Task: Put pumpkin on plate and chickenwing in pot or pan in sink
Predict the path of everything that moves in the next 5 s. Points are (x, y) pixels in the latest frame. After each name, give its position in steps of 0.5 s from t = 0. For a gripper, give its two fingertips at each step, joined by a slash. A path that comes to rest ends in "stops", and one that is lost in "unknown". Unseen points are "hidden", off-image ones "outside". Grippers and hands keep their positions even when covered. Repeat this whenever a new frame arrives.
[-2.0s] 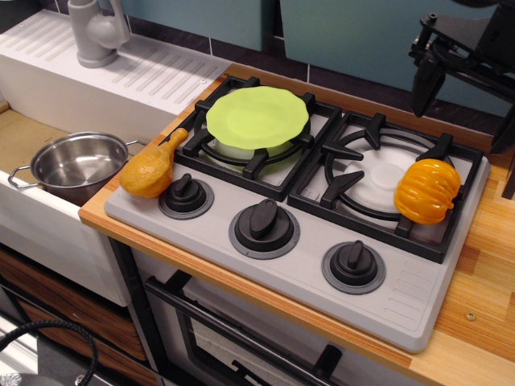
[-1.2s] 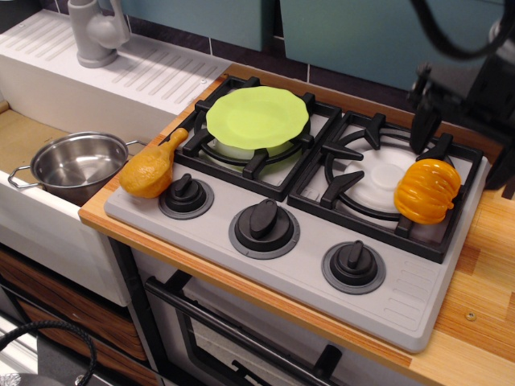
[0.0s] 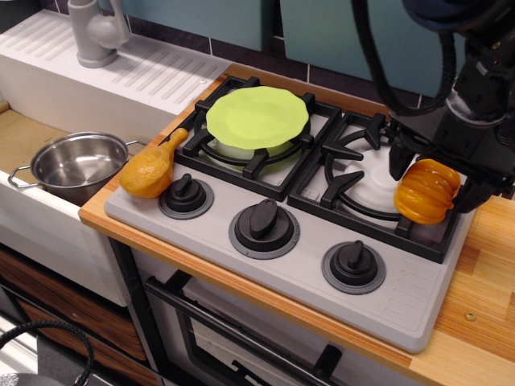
orange toy pumpkin: (427, 191) (435, 196) (439, 191) (410, 151) (360, 103) (320, 94) (287, 77) (271, 88) (259, 105) (273, 111) (275, 113)
black robot gripper: (396, 179)/(461, 211) (402, 189)/(464, 218) (405, 186)/(468, 214) (377, 145)/(439, 174) (331, 96)/(386, 123) (295, 88)/(342, 116) (266, 72)/(308, 98) (251, 78)/(293, 104) (240, 88)/(284, 114) (261, 60)/(310, 87) (275, 35)/(323, 66)

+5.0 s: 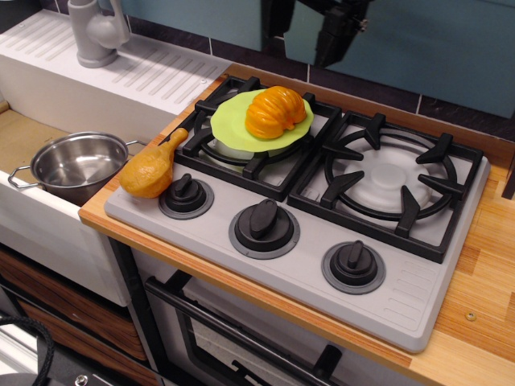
toy chicken drumstick: (150, 168) (150, 168) (150, 168) (150, 168) (150, 168) (150, 168) (150, 168) (150, 168) (150, 168) (137, 172) (132, 177)
black robot gripper: (275, 35)/(323, 66) (258, 33)/(307, 64) (163, 14)/(211, 47) (156, 41)/(202, 72) (140, 82)/(192, 108) (144, 102)/(197, 126) (141, 111)/(190, 135) (139, 121)/(184, 143) (139, 129)/(185, 150) (124, 149)/(172, 172) (131, 160)/(167, 179)

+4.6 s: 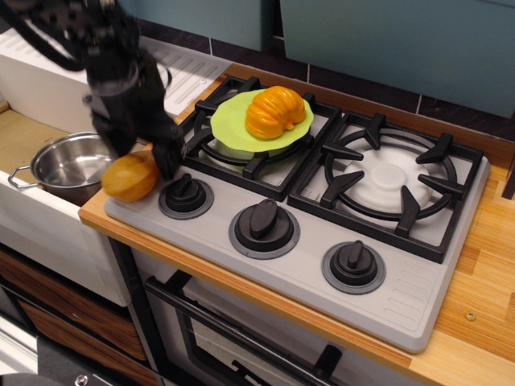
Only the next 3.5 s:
toy chicken drumstick: (134, 173) (132, 177) (126, 174) (114, 149) (98, 84) (83, 108) (79, 133) (82, 150)
black robot gripper: (121, 154)/(169, 177) (133, 161)/(166, 179) (136, 159)/(160, 173) (126, 133)/(148, 147) (113, 76)/(135, 88) (96, 98)/(117, 109) (91, 122)/(112, 133) (93, 138)/(113, 147)

